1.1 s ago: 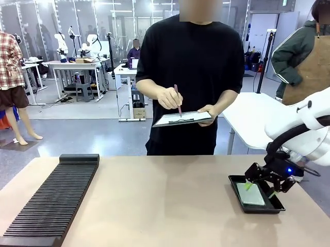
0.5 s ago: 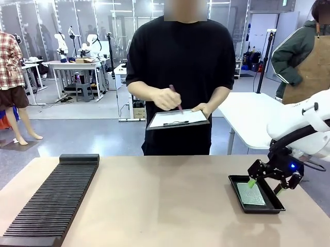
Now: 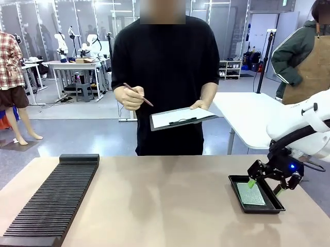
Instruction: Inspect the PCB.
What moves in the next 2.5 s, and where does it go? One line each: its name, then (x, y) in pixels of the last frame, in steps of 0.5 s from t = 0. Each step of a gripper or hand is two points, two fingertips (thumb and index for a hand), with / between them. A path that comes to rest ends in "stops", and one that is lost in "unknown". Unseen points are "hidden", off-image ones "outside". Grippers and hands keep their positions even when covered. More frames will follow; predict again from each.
clipboard with white paper: (181, 118) (173, 118) (172, 117) (174, 113) (184, 115) (185, 119)
mauve pen: (138, 95) (121, 94) (137, 96) (168, 102) (179, 110) (184, 117)
hand on the left: (142, 95)/(143, 98) (125, 95)/(126, 98) (141, 95)/(141, 98) (172, 102)/(169, 108) (182, 109)/(180, 112) (166, 118)/(159, 123)
hand on the right: (191, 108)/(189, 118) (182, 109)/(181, 121) (182, 109)/(181, 121) (186, 107)/(184, 115) (196, 108)/(195, 118) (198, 111)/(197, 122)
robot's right gripper: (274, 194)/(251, 186) (274, 194)/(251, 186) (281, 170)/(259, 155) (315, 155)/(306, 126) (323, 159)/(317, 129) (324, 160)/(318, 130)

